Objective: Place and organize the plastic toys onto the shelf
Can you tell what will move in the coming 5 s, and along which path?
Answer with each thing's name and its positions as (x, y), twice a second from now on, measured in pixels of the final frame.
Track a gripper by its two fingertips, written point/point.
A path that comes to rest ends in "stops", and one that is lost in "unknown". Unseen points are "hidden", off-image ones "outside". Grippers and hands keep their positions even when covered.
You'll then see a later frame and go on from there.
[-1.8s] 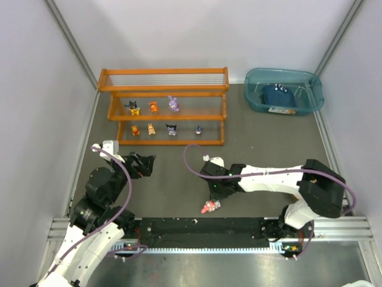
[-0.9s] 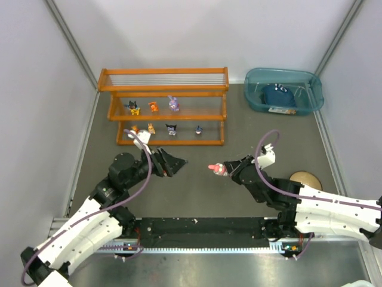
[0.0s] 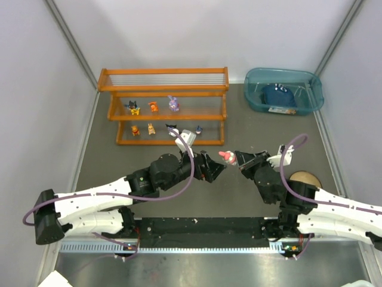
pink and white bunny figurine: (229, 157) (230, 157) (232, 156) (233, 155) (233, 154) (233, 154) (229, 157) (197, 127) (201, 112) (202, 106) hidden
robot's left gripper: (209, 158)/(225, 165) (218, 153)/(234, 164) (222, 154)/(236, 163) (226, 153)/(238, 160) (229, 153)/(239, 160) (230, 154)/(239, 159) (226, 157)/(234, 162) (192, 128)/(201, 131) (196, 110)/(205, 113) (197, 106)/(206, 108) (194, 103)/(202, 104)
robot's right gripper: (237, 152)/(237, 153) (238, 153)/(239, 154) (239, 152)/(240, 153) (240, 152)/(241, 153) (240, 152)/(240, 153) (240, 152)/(240, 153) (247, 143)/(250, 154) (266, 147)/(267, 157) (271, 150)/(273, 160) (275, 152)/(277, 161) (274, 153)/(277, 162)

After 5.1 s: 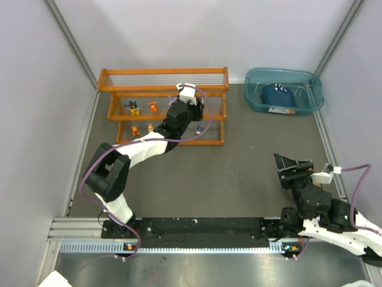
robot's left gripper: (193, 102)/(202, 104) (191, 102)/(200, 104) (191, 102)/(199, 104) (190, 103)/(199, 105) (190, 103)/(199, 105) (190, 103)/(199, 105) (189, 105)/(198, 106) (188, 105)/(198, 107) (187, 105)/(200, 107) (187, 103)/(201, 105) (181, 109)/(200, 113)

